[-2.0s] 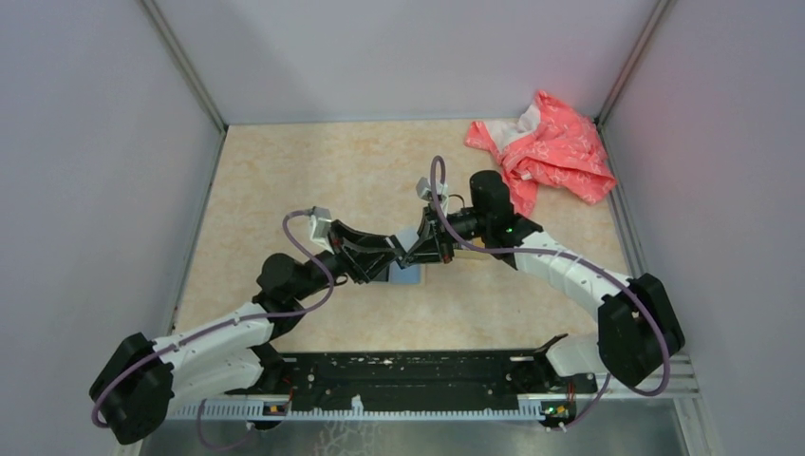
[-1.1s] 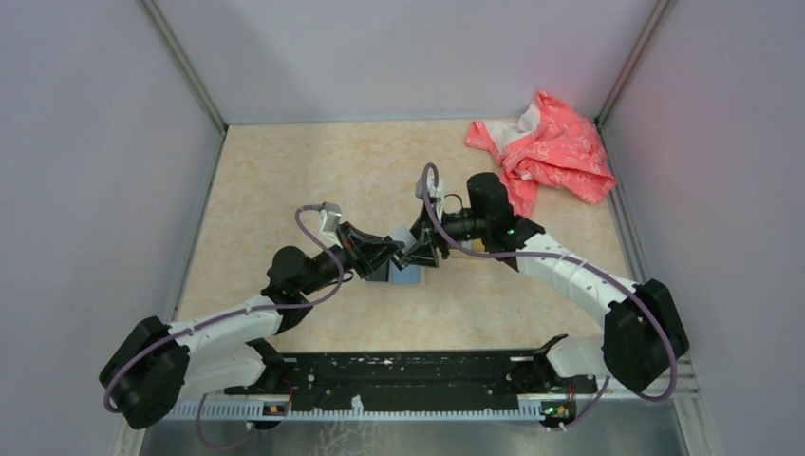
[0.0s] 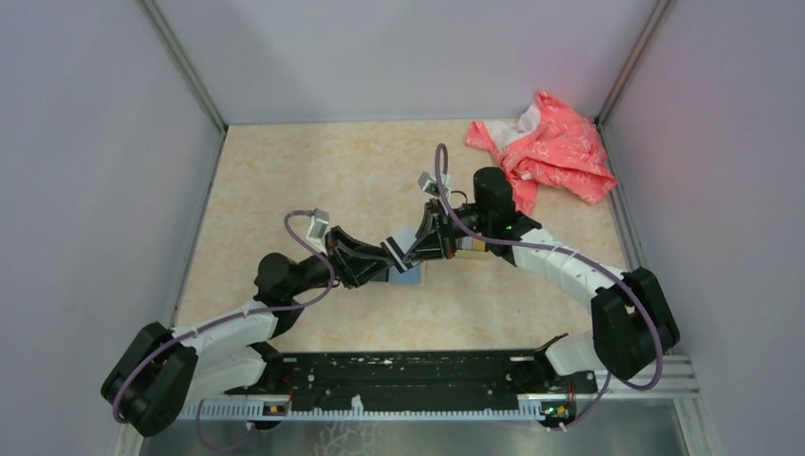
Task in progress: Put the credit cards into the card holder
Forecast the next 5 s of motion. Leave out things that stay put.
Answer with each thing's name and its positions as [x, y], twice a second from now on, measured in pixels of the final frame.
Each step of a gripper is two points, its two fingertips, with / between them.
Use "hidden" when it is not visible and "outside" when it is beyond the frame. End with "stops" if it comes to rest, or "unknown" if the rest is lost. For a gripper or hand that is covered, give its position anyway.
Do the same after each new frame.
grey card with black stripe: [401, 249] [401, 249] [401, 248] [401, 248] [401, 248] [413, 237] [424, 227] [434, 226] [444, 227] [455, 228] [450, 232]
robot's left gripper: [391, 252]/[393, 259] [396, 255]/[396, 255] [398, 255]/[398, 255] [397, 255]/[397, 256] [395, 254]/[395, 254] [398, 250]/[398, 250] [415, 231]/[415, 231] [426, 229]/[426, 229] [427, 223]/[427, 223] [410, 218]/[410, 218] [399, 220]/[399, 220]
robot's right gripper: [401, 258]/[401, 258] [401, 257]/[401, 257] [402, 256]/[402, 256] [403, 257]/[403, 257] [403, 257]/[403, 257] [406, 253]/[406, 253] [424, 235]/[424, 235] [436, 234]/[437, 234] [448, 232]/[449, 232] [452, 234]/[452, 234] [452, 228]/[457, 226]

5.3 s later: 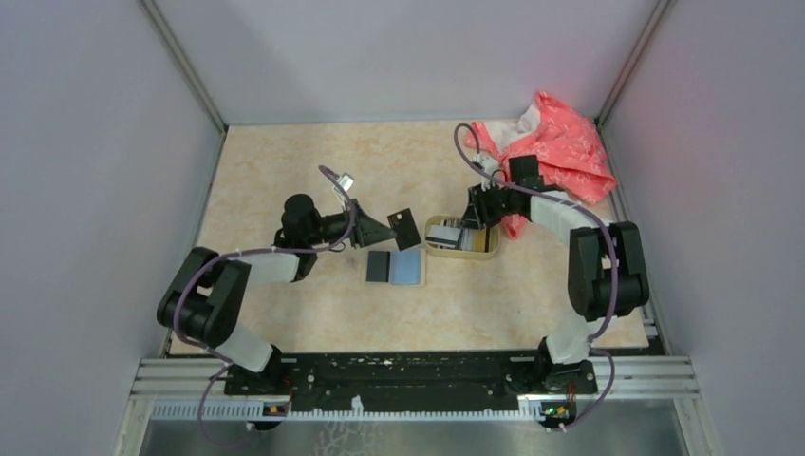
black credit card: [404, 229] [405, 266] [402, 262] [401, 262] [402, 271] [397, 274] [382, 272] [374, 265] stops
robot's left gripper: [397, 234]/[397, 234] [397, 270]/[397, 270] [395, 266]/[395, 266] [391, 259]/[395, 273] [394, 262]/[396, 270] [397, 267]/[397, 267] [372, 263]/[372, 263] [368, 250]/[368, 250] [369, 254]/[369, 254] stops
robot's right gripper: [459, 225]/[465, 221] [429, 257]/[428, 228] [403, 273]/[403, 270] [404, 275]/[404, 275] [406, 284]/[406, 283] [407, 287]/[405, 283] [430, 287]/[424, 270] [433, 277]/[433, 275] [436, 252]/[436, 250] [419, 295]/[417, 293] [420, 279]/[419, 277]

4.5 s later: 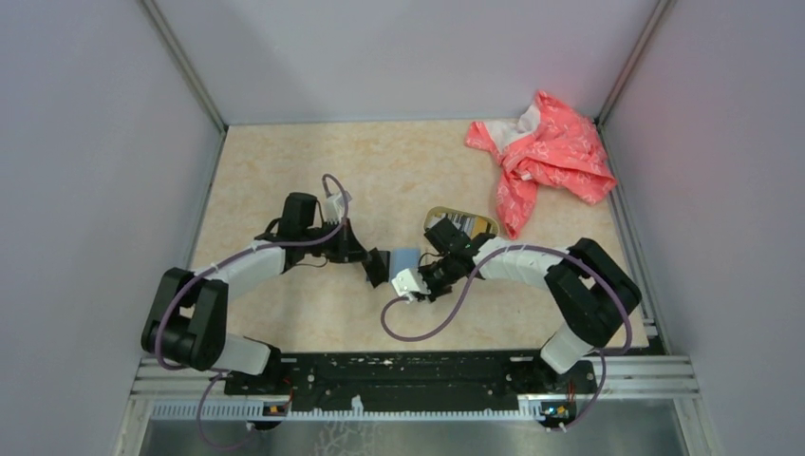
robot's right gripper: [418, 296]/[417, 294] [421, 277]/[421, 276] [427, 279]/[426, 278] [427, 281]/[426, 280] [428, 282]/[427, 281] [428, 282]/[427, 281] [428, 282]/[428, 281] [431, 273]/[431, 269] [429, 266]/[429, 260] stops

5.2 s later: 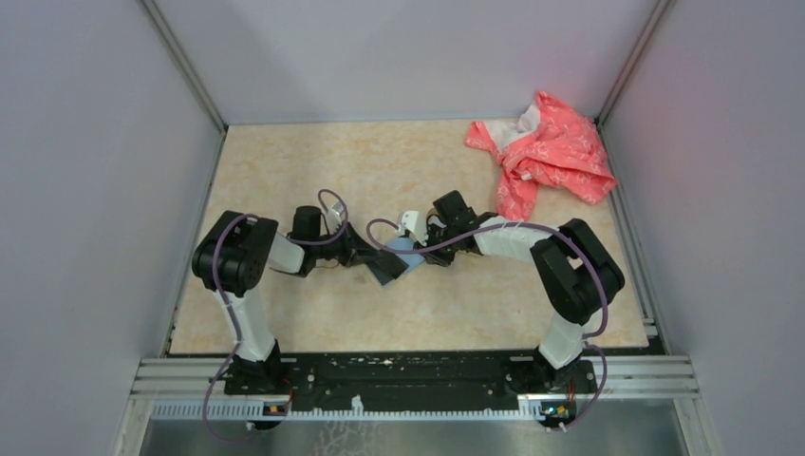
robot's left gripper: [383, 255]/[383, 255] [383, 255]/[383, 255] [385, 254]/[385, 254] [386, 254]/[386, 254] [386, 253]/[386, 253] [387, 253]/[387, 253] [387, 253]/[387, 253] [387, 252]/[388, 252] [387, 253]/[388, 251] [379, 245]/[381, 243] [341, 237]/[357, 248]
robot's right gripper: [428, 261]/[429, 255] [428, 261]/[429, 255] [428, 260]/[430, 254] [427, 260]/[429, 254] [414, 258]/[415, 254] [384, 274]/[384, 274] [379, 272]/[379, 272] [384, 266]/[384, 266] [394, 257]/[394, 257] [395, 254]/[395, 254] [406, 259]/[408, 232]

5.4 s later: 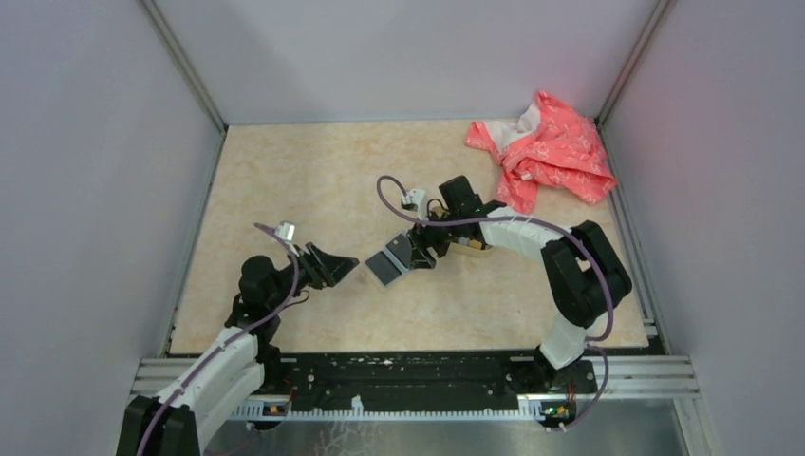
robot's left gripper: [343, 260]/[357, 259] [348, 281]/[358, 274] [354, 274]/[365, 269] [365, 274]/[375, 269] [358, 275]/[372, 268] [362, 280]/[374, 274] [365, 281]/[375, 276] [365, 274]/[370, 273] stops
robot's right gripper: [409, 266]/[417, 249] [411, 260]/[422, 250] [409, 258]/[420, 248] [408, 261]/[418, 251] [411, 260]/[422, 251] [407, 260]/[416, 253] [400, 257]/[407, 253] [399, 258]/[405, 255] [398, 262]/[404, 260] [395, 262]/[399, 260] [391, 270]/[393, 269]

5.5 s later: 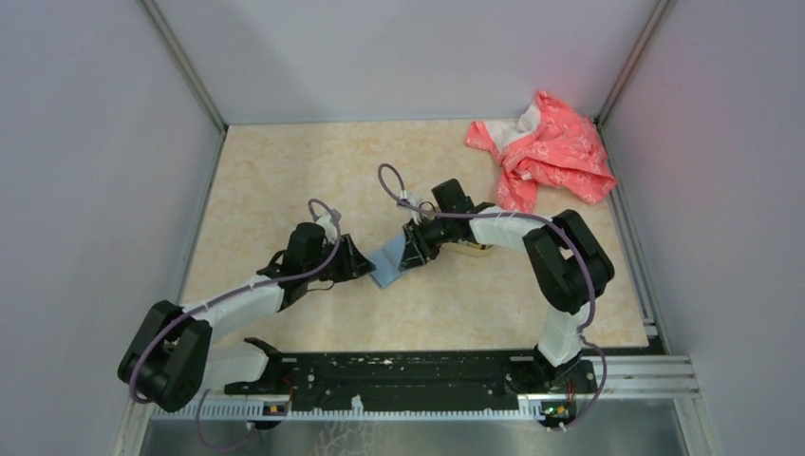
robot's left gripper: [366, 269]/[375, 267] [360, 272]/[367, 270] [359, 275]/[366, 274] [360, 274]/[366, 273] [360, 275]/[366, 273] [362, 274]/[364, 273] [358, 269]/[363, 268] [354, 268]/[358, 267] [356, 272]/[359, 271] stops
robot's right gripper: [399, 268]/[402, 265] [394, 291]/[395, 262] [399, 283]/[399, 256] [397, 279]/[399, 254] [395, 273]/[400, 251] [396, 262]/[404, 245] [390, 266]/[400, 243] [375, 264]/[389, 237] [375, 270]/[390, 244] [373, 271]/[386, 246] [374, 271]/[385, 251]

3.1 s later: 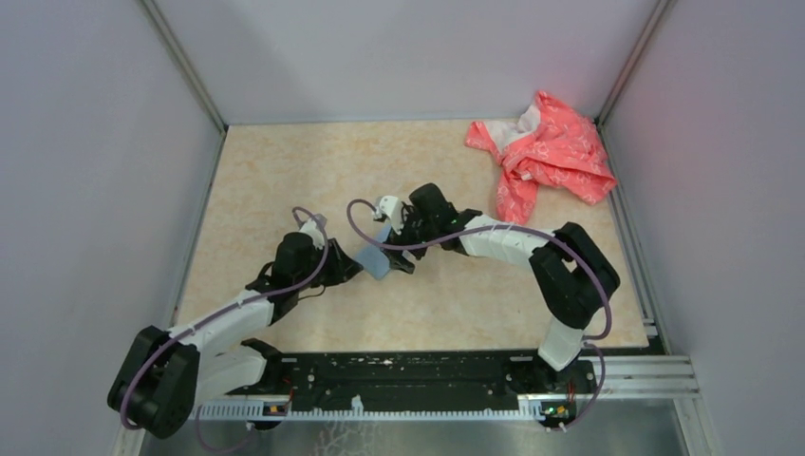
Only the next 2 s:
robot's right gripper: [390, 267]/[401, 239] [376, 268]/[391, 242] [376, 269]/[390, 244] [372, 272]/[386, 248] [374, 270]/[385, 251]

